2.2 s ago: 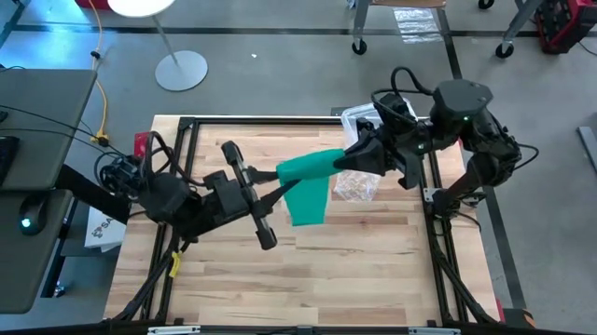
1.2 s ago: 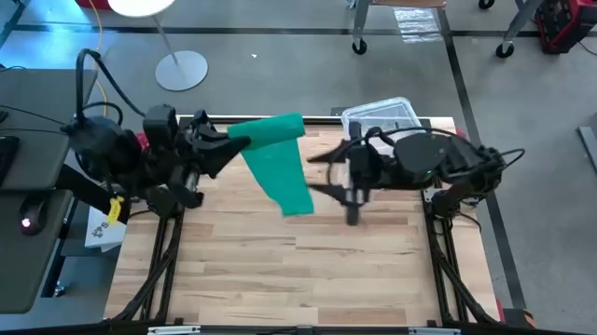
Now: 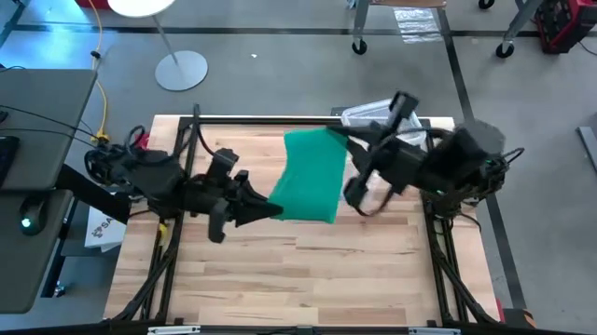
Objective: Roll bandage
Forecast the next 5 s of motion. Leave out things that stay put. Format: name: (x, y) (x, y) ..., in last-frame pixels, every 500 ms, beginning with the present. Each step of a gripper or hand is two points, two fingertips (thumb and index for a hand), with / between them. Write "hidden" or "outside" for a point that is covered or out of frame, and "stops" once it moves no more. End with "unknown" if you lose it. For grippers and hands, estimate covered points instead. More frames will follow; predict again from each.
green bandage roll: (311, 177) (311, 184) (312, 192) (319, 190) (326, 190) (312, 196) (299, 201) (292, 202) (293, 197) (300, 185) (312, 169)
robot's left gripper: (281, 209)/(281, 210) (279, 204)/(279, 205) (274, 216)/(273, 217) (278, 204)/(278, 205) (277, 200)/(277, 201) (276, 200)/(276, 200) (278, 190)/(277, 190) (279, 181)/(278, 182) (279, 181)/(279, 182) (270, 179)/(267, 195) (267, 167)/(271, 190)
robot's right gripper: (328, 129)/(328, 129) (355, 127)/(355, 127) (328, 150)/(328, 150) (356, 167)/(356, 167) (340, 148)/(340, 148) (327, 151)/(329, 142) (333, 196)/(334, 172) (320, 207)/(323, 180) (310, 207)/(312, 181) (313, 188)/(314, 186) (344, 150)/(344, 150)

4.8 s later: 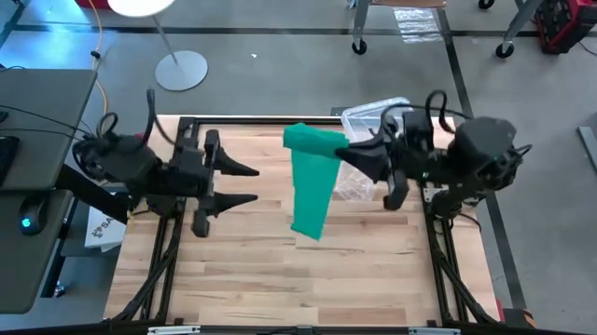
green bandage roll: (313, 170) (311, 167) (308, 183) (302, 188) (304, 185) (305, 183) (307, 185) (315, 181) (315, 187) (331, 177) (329, 183)
robot's left gripper: (259, 174)/(258, 196) (282, 140)/(293, 163) (301, 140)/(306, 158) (303, 129)/(303, 129) (295, 153)/(295, 153) (308, 189)/(308, 194) (294, 174)/(295, 195) (304, 168)/(302, 198) (303, 152)/(305, 183) (280, 148)/(284, 175) (289, 155)/(288, 165)
robot's right gripper: (336, 153)/(336, 152) (336, 160)/(336, 160) (335, 177)/(335, 176) (338, 203)/(337, 203) (338, 197)/(337, 196) (335, 169)/(335, 169) (344, 165)/(344, 165) (347, 172)/(347, 172) (347, 174)/(347, 174) (355, 177)/(355, 177) (352, 181)/(352, 181)

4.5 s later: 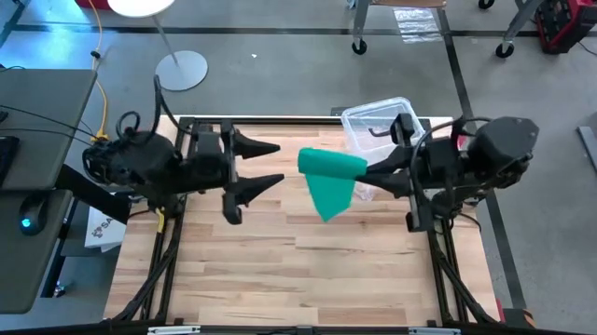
green bandage roll: (331, 177) (329, 183) (326, 188) (327, 190) (330, 188) (330, 188) (331, 185) (329, 185) (325, 186) (328, 185) (330, 185)
robot's left gripper: (280, 148)/(284, 175) (289, 155)/(288, 165) (306, 164)/(304, 169) (308, 168)/(305, 174) (292, 170)/(292, 182) (299, 163)/(294, 170) (306, 155)/(303, 160) (307, 157)/(302, 164) (308, 162)/(305, 171) (297, 161)/(295, 172) (296, 159)/(296, 171)
robot's right gripper: (355, 177)/(355, 177) (352, 181)/(352, 181) (352, 182)/(352, 180) (349, 185)/(349, 184) (353, 189)/(353, 188) (354, 180)/(354, 179) stops

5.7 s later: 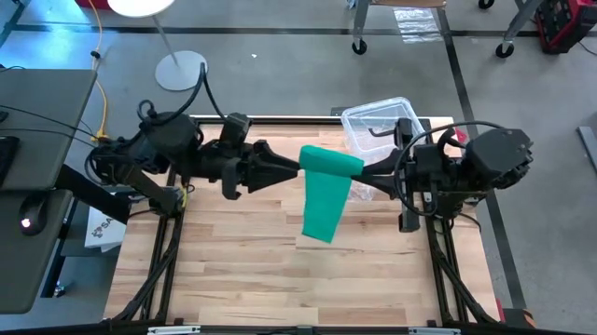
green bandage roll: (328, 183) (330, 183) (331, 185) (329, 186) (324, 186) (319, 185) (315, 187) (311, 189) (307, 191) (300, 183) (301, 177)
robot's left gripper: (301, 166)/(298, 173) (298, 157)/(296, 163) (307, 160)/(305, 165) (306, 163)/(306, 169) (306, 166)/(305, 172) (304, 170)/(304, 171) (298, 172)/(298, 173) (297, 185)/(296, 189) (299, 174)/(297, 181) (285, 162)/(285, 162) (272, 161)/(272, 161)
robot's right gripper: (351, 176)/(351, 175) (351, 178)/(351, 177) (351, 178)/(351, 177) (348, 183)/(348, 182) (342, 184)/(342, 183) (342, 184)/(342, 183) (340, 188)/(339, 170) (333, 181)/(332, 175) (330, 183)/(330, 177) (339, 189)/(337, 170) (319, 177)/(323, 157)

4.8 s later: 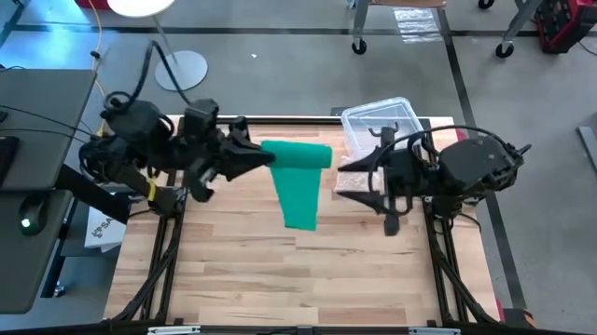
green bandage roll: (298, 175) (305, 181) (313, 186) (340, 186) (337, 189) (344, 193) (341, 200) (323, 212) (312, 213) stops
robot's left gripper: (273, 155)/(273, 155) (283, 177)/(283, 177) (284, 205)/(284, 205) (287, 198)/(286, 199) (274, 211)/(273, 211) (285, 201)/(285, 201) (281, 210)/(281, 210) (272, 219)/(271, 220) (273, 215)/(273, 215) (274, 211)/(273, 211) (275, 209)/(274, 209)
robot's right gripper: (336, 192)/(336, 171) (297, 179)/(301, 159) (323, 134)/(324, 134) (361, 145)/(361, 145) (361, 129)/(361, 129) (379, 167)/(379, 167) (372, 155)/(372, 155) (346, 173)/(346, 173) (334, 185)/(334, 176) (330, 193)/(333, 168) (330, 192)/(337, 160)

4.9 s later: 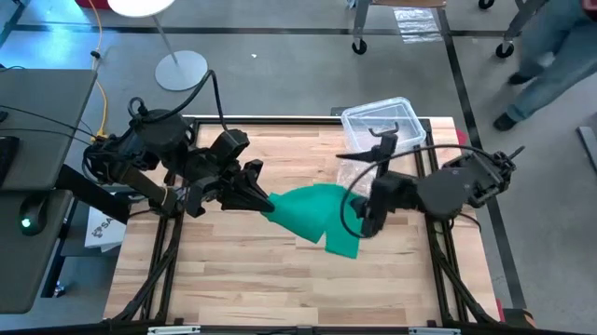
green bandage roll: (315, 214) (312, 212) (308, 206) (320, 205) (312, 214) (302, 215) (299, 217) (297, 217) (297, 212) (300, 207) (302, 202)
hand on the left: outside (534, 5)/(534, 13) (500, 11)/(498, 20) (493, 20)/(488, 31) (507, 19)/(501, 31) outside outside outside outside outside outside
hand on the right: outside (537, 3)/(534, 9) (500, 7)/(495, 14) (491, 19)/(487, 26) (505, 18)/(501, 25) (541, 37)/(541, 45) (566, 51)/(569, 58) outside outside outside outside
robot's left gripper: (274, 210)/(274, 210) (277, 204)/(276, 205) (278, 202)/(278, 202) (278, 196)/(277, 196) (274, 202)/(273, 202) (276, 197)/(276, 198) (277, 200)/(277, 201) (276, 203)/(276, 204) (279, 197)/(279, 197) (287, 181)/(287, 181) (292, 178)/(292, 179)
robot's right gripper: (331, 189)/(337, 158) (331, 186)/(340, 153) (327, 187)/(333, 164) (339, 189)/(339, 188) (373, 158)/(373, 158) (351, 178)/(352, 173) (353, 206)/(357, 193) (343, 213)/(347, 203) (340, 219)/(345, 203) (350, 224)/(351, 203) (332, 194)/(339, 179)

